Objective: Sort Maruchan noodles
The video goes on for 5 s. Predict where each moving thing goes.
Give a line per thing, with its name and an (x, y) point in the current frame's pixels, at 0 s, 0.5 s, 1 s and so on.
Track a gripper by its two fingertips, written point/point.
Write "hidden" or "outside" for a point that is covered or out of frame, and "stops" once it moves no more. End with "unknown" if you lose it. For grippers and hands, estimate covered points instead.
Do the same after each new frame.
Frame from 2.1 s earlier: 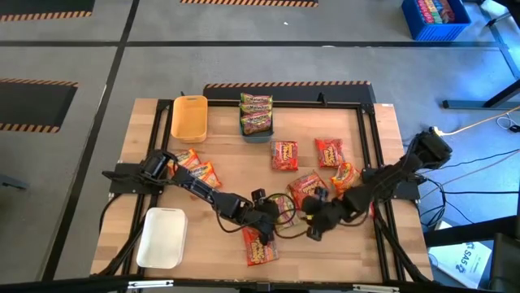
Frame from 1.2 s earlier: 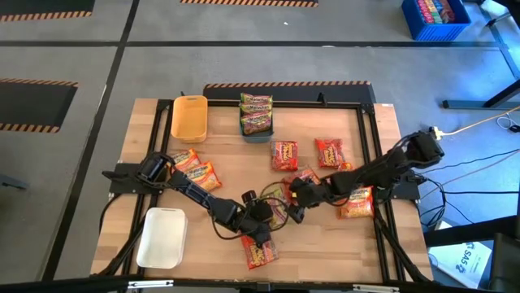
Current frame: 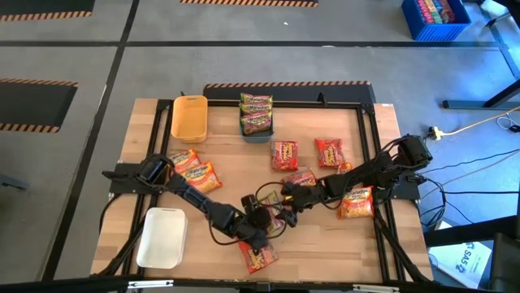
green noodle packet: (272, 210) (272, 212) (270, 211) (269, 210) (269, 210) (269, 211) (268, 210) (267, 210) (266, 202) (265, 186) (261, 150)
robot's left gripper: (266, 209)/(269, 220) (269, 212)/(272, 223) (260, 215)/(264, 226) (261, 213)/(265, 223) (264, 216)/(267, 227) (265, 216)/(268, 227) (267, 213)/(269, 224) (267, 212)/(269, 223) (260, 215)/(262, 227) (248, 215)/(248, 227) (246, 193)/(247, 205)
robot's right gripper: (275, 220)/(279, 208) (274, 218)/(279, 206) (276, 217)/(281, 206) (274, 219)/(279, 208) (269, 220)/(272, 208) (269, 223)/(271, 210) (269, 222)/(271, 207) (270, 217)/(272, 208) (270, 216)/(271, 209) (268, 201)/(269, 195) (266, 149)/(267, 142)

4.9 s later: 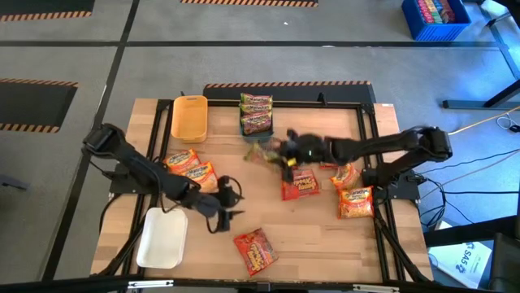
green noodle packet: (262, 156) (256, 124) (258, 125) (258, 126) (258, 127) stops
red noodle packet: (301, 184) (301, 184) (301, 184) (301, 184) (301, 184) (301, 184) (301, 184) (300, 184) (292, 189) (279, 203) (279, 201)
robot's left gripper: (245, 199)/(245, 211) (251, 180)/(251, 192) (248, 173)/(248, 185) (244, 164)/(245, 176) (244, 166)/(245, 178) (247, 170)/(247, 182) (258, 181)/(259, 192) (264, 196)/(265, 207) (265, 201)/(266, 212) (266, 187)/(269, 197) (266, 183)/(270, 192)
robot's right gripper: (268, 161)/(269, 154) (262, 125)/(262, 117) (262, 128)/(261, 121) (261, 130)/(261, 123) (261, 133)/(261, 118) (293, 149)/(297, 133) (305, 184)/(305, 169) (306, 193)/(307, 181) (292, 193)/(292, 191) (283, 212)/(283, 212) (296, 222)/(296, 221)

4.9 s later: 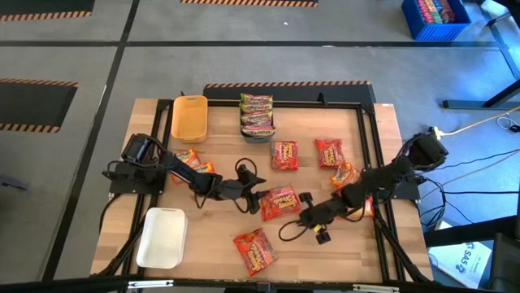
robot's left gripper: (266, 182)/(270, 191) (259, 203)/(262, 212) (265, 198)/(267, 209) (264, 184)/(268, 193) (260, 210)/(262, 220) (266, 189)/(268, 200) (259, 205)/(262, 215) (262, 206)/(264, 217) (246, 204)/(252, 213) (253, 199)/(261, 207) (256, 199)/(264, 207)
robot's right gripper: (297, 225)/(297, 225) (293, 193)/(293, 192) (300, 188)/(300, 187) (285, 219)/(284, 208) (293, 193)/(295, 181) (288, 213)/(288, 200) (288, 192)/(290, 180) (297, 209)/(298, 196) (293, 211)/(294, 198) (291, 216)/(291, 200) (287, 213)/(287, 197)

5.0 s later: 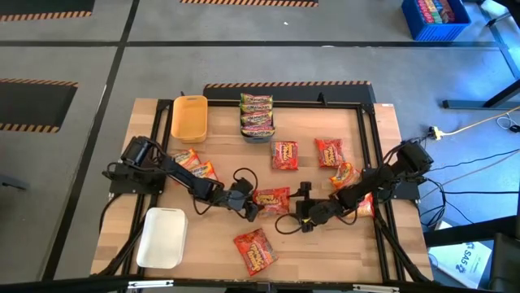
robot's left gripper: (256, 199)/(264, 207) (264, 195)/(270, 204) (266, 194)/(270, 203) (266, 194)/(269, 203) (267, 201)/(268, 211) (265, 201)/(266, 210) (268, 198)/(269, 208) (267, 200)/(268, 209) (266, 199)/(268, 208) (264, 197)/(266, 209) (269, 196)/(269, 211)
robot's right gripper: (287, 213)/(287, 197) (286, 209)/(287, 193) (284, 205)/(285, 190) (286, 204)/(287, 189) (307, 206)/(307, 190) (292, 208)/(292, 191) (285, 207)/(284, 190) (278, 212)/(277, 195) (276, 209)/(275, 200) stops

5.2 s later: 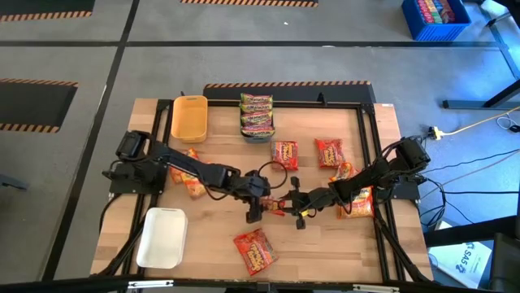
red noodle packet: (271, 205) (271, 206) (268, 207) (263, 205) (264, 199) (269, 180) (270, 176) (271, 181) stops
robot's left gripper: (266, 196)/(267, 210) (266, 198)/(266, 208) (266, 202)/(266, 209) (259, 202)/(260, 209) (261, 196)/(262, 203) (262, 176)/(263, 184) (265, 172)/(266, 180) (261, 175)/(262, 186) (256, 173)/(256, 189) (270, 171)/(271, 185) (268, 174)/(269, 186)
robot's right gripper: (275, 208)/(275, 203) (275, 209)/(275, 204) (275, 214)/(274, 204) (293, 210)/(291, 195) (289, 205)/(288, 190) (273, 185)/(273, 169) (272, 184)/(271, 173) (272, 186)/(271, 178) stops

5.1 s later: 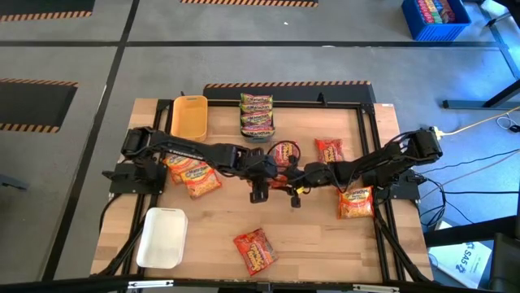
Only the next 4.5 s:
red noodle packet: (267, 182) (266, 179) (235, 158) (205, 124) (193, 103) (194, 104) (198, 105) stops
orange plastic container: (189, 119) (189, 119) (189, 119) (189, 119) (189, 119) (191, 119) (197, 119) stops
robot's left gripper: (268, 174)/(269, 185) (267, 175)/(267, 181) (240, 151)/(241, 157) (209, 114)/(211, 121) (190, 94)/(193, 99) (198, 101)/(200, 106) (203, 100)/(204, 104) (204, 101)/(205, 106) (199, 94)/(203, 102) (215, 95)/(218, 104)
robot's right gripper: (272, 187)/(271, 180) (274, 191)/(273, 179) (281, 188)/(281, 173) (280, 191)/(279, 177) (278, 178)/(277, 164) (284, 177)/(279, 164) (286, 178)/(281, 166) (286, 178)/(281, 165) (287, 180)/(281, 167) (285, 175)/(282, 163)

